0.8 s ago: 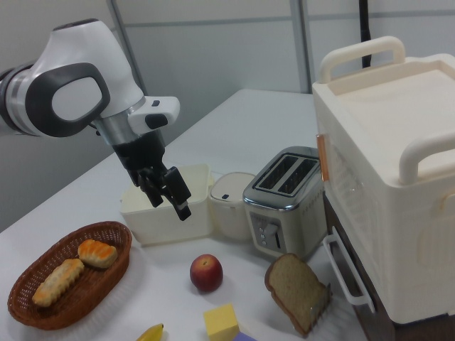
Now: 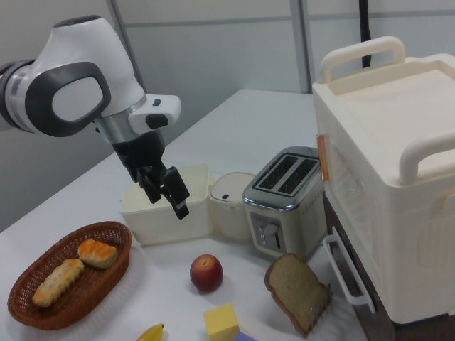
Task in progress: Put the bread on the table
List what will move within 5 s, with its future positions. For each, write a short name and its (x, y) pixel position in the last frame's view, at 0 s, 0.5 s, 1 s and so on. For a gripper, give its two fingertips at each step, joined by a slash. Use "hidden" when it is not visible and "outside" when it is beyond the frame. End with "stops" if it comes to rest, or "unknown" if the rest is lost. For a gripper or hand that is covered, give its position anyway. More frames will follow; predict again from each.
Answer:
gripper: (183, 215)/(159, 202) (184, 215)/(158, 202) (184, 215)/(158, 202) (175, 219)/(150, 207) (102, 230)/(72, 229) (78, 261)/(47, 265) (69, 266)/(37, 272) (78, 268)/(49, 271) (76, 277)/(49, 278) (73, 277)/(45, 279) (75, 280)/(49, 282)

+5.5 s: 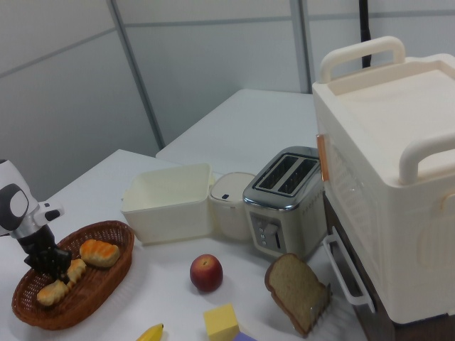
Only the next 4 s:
long ridged bread: (61, 283) (73, 261) (91, 248) (113, 243) (136, 250) (157, 278) (163, 289) (157, 288) (152, 287)
gripper: (66, 282)/(61, 283) (75, 273)/(72, 273) (77, 238)/(75, 238) (122, 233)/(120, 233) (135, 240)/(132, 239) (151, 248)/(146, 245) (154, 246)/(137, 239) (167, 234)/(150, 226) (200, 217)/(180, 201)

